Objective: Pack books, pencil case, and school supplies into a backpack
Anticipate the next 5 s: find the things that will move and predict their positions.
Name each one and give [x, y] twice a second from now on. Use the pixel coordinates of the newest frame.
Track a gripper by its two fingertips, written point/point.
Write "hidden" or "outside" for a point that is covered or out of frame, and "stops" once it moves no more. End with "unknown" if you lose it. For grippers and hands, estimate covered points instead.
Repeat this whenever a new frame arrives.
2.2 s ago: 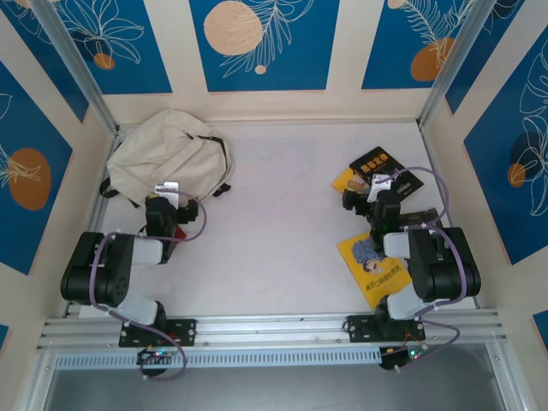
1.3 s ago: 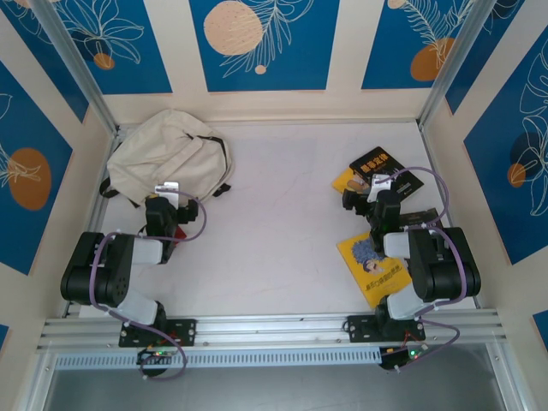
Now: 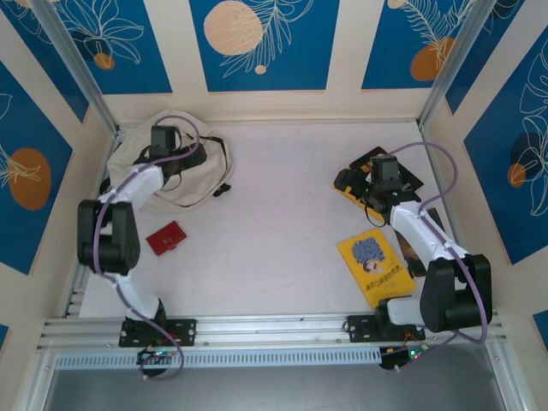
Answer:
cream backpack with black zipper: [169, 160] [172, 161] [231, 180] [253, 208] [252, 212] [248, 207] [245, 201] stops
robot's left gripper: [178, 157]/[200, 150] [206, 170]/[217, 166] [267, 193]/[274, 194] [264, 223]/[276, 225] [241, 211]/[249, 210] [236, 201]/[244, 199] [237, 188]/[250, 186] [276, 218]/[286, 218] [275, 219]/[286, 219] [277, 217]/[282, 217] [274, 221]/[275, 221]
robot's right gripper: [348, 176]/[372, 191] [336, 179]/[359, 194] [337, 181]/[359, 197] [328, 181]/[348, 195] [300, 194]/[315, 199] [288, 216]/[301, 220] [291, 202]/[305, 209] [303, 200]/[312, 206] [306, 205]/[314, 212] [301, 209]/[308, 214] [296, 210]/[304, 216]

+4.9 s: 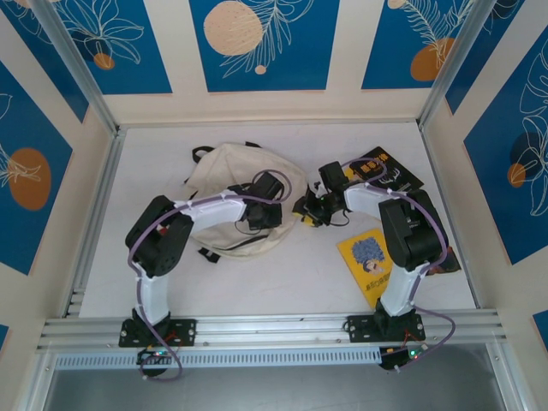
robot's left gripper: [276, 220]/[276, 220] [270, 217]/[279, 217] [272, 215]/[279, 215] [269, 217]/[277, 217] [270, 220]/[278, 219] [275, 219]/[276, 219] [270, 218]/[270, 218] [265, 220]/[265, 220] [262, 221]/[273, 220] [268, 221]/[274, 220] [267, 217]/[267, 217]

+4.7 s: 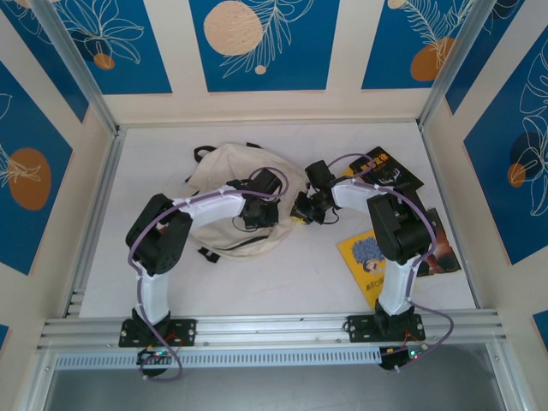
cream backpack with black zipper: [245, 201] [245, 199] [246, 194] [250, 188] [254, 184] [258, 186] [265, 188] [265, 188] [266, 188] [268, 188] [272, 188]
robot's left gripper: [270, 220]/[270, 220] [262, 219]/[262, 219] [243, 218]/[243, 218] [226, 223]/[227, 223] [226, 218]/[226, 218] [267, 217]/[267, 217] [273, 220]/[273, 220] [271, 220]/[271, 220] [261, 219]/[261, 219] [240, 217]/[241, 217] [235, 212]/[235, 212]
robot's right gripper: [297, 214]/[299, 216] [297, 214]/[298, 215] [301, 210]/[301, 210] [304, 206]/[305, 206] [306, 199]/[309, 200] [307, 193]/[317, 203] [297, 211]/[303, 220] [297, 217]/[301, 223] [306, 222]/[306, 222] [320, 217]/[321, 217] [336, 205]/[336, 206]

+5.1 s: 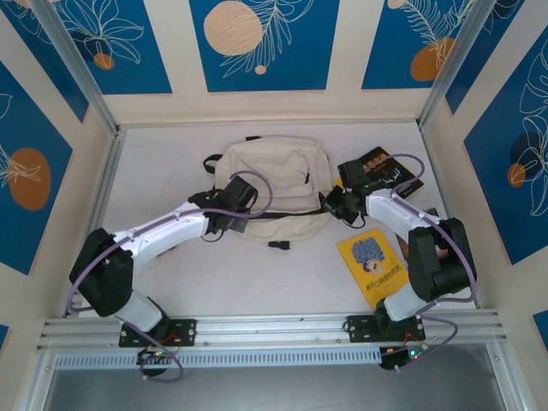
cream backpack with black zipper: [273, 187] [273, 187] [274, 195] [274, 195] [270, 193] [259, 187] [261, 187] [262, 188] stops
robot's left gripper: [233, 211]/[233, 211] [239, 212]/[240, 212] [260, 220]/[260, 220] [261, 221]/[261, 221] [260, 222]/[260, 222] [268, 227]/[268, 227] [273, 221]/[273, 222] [268, 220]/[268, 220] [257, 213]/[257, 213] [253, 211]/[253, 211] [260, 215]/[260, 215]
robot's right gripper: [336, 205]/[336, 206] [327, 206]/[336, 212] [309, 194]/[321, 202] [312, 214]/[328, 228] [302, 217]/[313, 229] [291, 194]/[301, 202] [300, 206]/[313, 217] [303, 214]/[307, 219] [308, 218]/[312, 222] [311, 219]/[315, 222] [314, 204]/[327, 215]

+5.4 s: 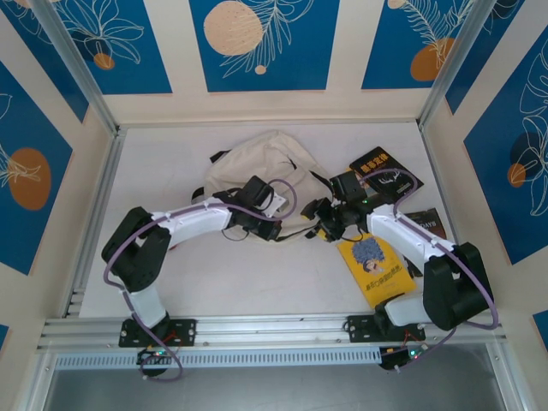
robot's left gripper: [279, 230]/[279, 230] [283, 231]/[283, 231] [282, 223]/[282, 223] [273, 221]/[274, 221] [262, 218]/[262, 218] [253, 214]/[253, 214] [243, 207]/[250, 210] [218, 220]/[233, 217] [229, 228]/[238, 223] [231, 229]/[235, 227] [234, 231]/[240, 226]
robot's right gripper: [308, 213]/[320, 227] [301, 224]/[309, 237] [302, 230]/[305, 235] [304, 232]/[307, 236] [305, 232]/[307, 236] [304, 230]/[306, 233] [296, 209]/[308, 218] [260, 207]/[274, 209] [243, 215]/[255, 215] [243, 217]/[250, 217] [247, 214]/[248, 214]

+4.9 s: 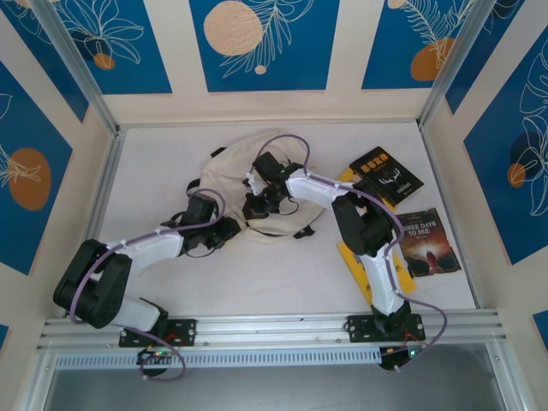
robot's left gripper: [232, 231]/[239, 227] [238, 231]/[243, 225] [239, 231]/[239, 231] [239, 228]/[239, 228] [228, 231]/[234, 225] [231, 227]/[239, 218] [235, 222]/[240, 216] [233, 221]/[234, 220] [232, 221]/[233, 221] [230, 226]/[231, 225] [202, 218]/[221, 209]
robot's right gripper: [247, 215]/[248, 215] [248, 213]/[248, 213] [253, 214]/[253, 214] [260, 209]/[261, 209] [247, 206]/[247, 206] [231, 200]/[231, 200] [230, 201]/[231, 201] [233, 202]/[233, 202] [230, 199]/[230, 199] [221, 180]/[226, 181] [267, 173]/[286, 177]

